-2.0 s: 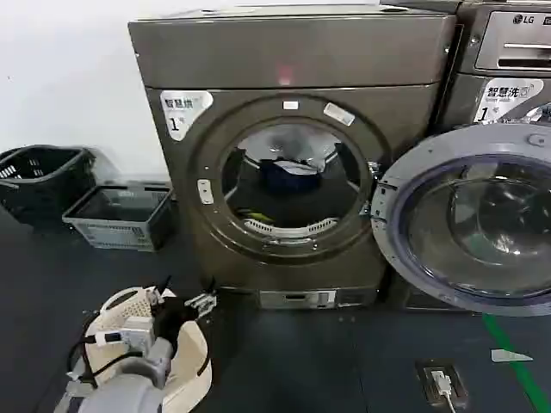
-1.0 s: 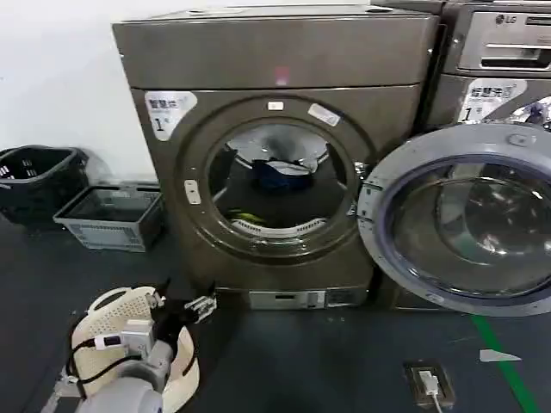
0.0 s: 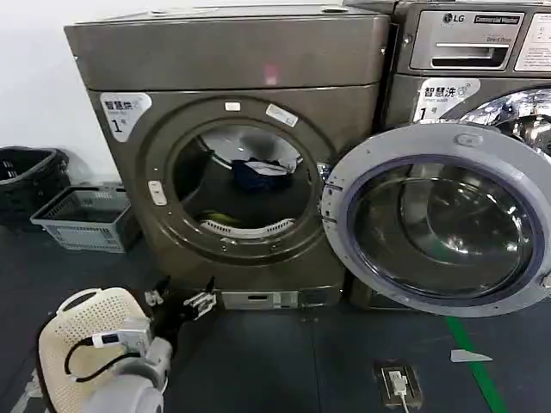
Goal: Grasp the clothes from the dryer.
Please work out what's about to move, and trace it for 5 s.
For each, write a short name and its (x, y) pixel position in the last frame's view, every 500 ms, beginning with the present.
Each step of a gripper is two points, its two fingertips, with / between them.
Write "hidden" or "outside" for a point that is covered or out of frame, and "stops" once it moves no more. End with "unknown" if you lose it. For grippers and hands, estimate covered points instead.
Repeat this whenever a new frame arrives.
yellow cloth: (218, 219) (210, 220) (199, 221) (201, 221) (201, 226) (197, 231) (195, 238) (194, 247) (192, 254) (189, 262) (187, 269)

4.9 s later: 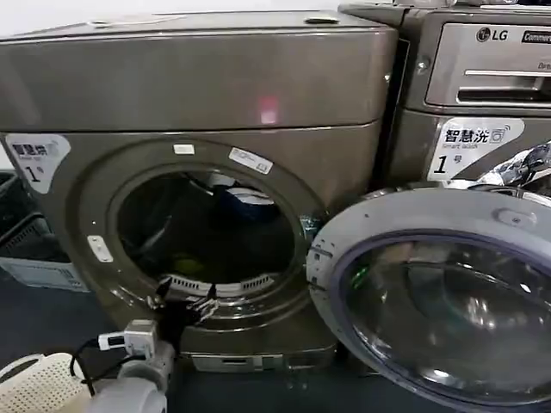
yellow cloth: (188, 268) (186, 276) (183, 286) (181, 297) (179, 309) hidden hidden (176, 320) stops
robot gripper: (170, 280)/(214, 284) (170, 281)/(213, 285) (170, 281)/(213, 286) (169, 281)/(212, 286) (168, 283)/(212, 288) (169, 280)/(213, 286) (173, 279)/(211, 295) (177, 286)/(196, 315) (178, 292)/(185, 326) (175, 297)/(182, 328) (174, 305)/(180, 332)

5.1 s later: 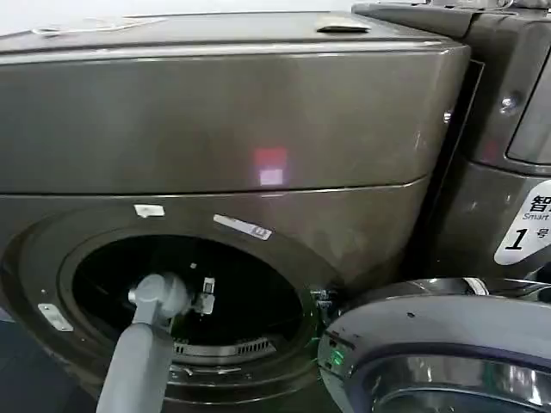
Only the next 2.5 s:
yellow cloth: (176, 322) (176, 322) (176, 321) (188, 307) (219, 275) (233, 265)
robot gripper: (174, 306)/(179, 332) (173, 316)/(177, 326) (173, 317)/(176, 321) (183, 298)/(185, 302) (204, 259)/(207, 263) (211, 241)/(215, 244)

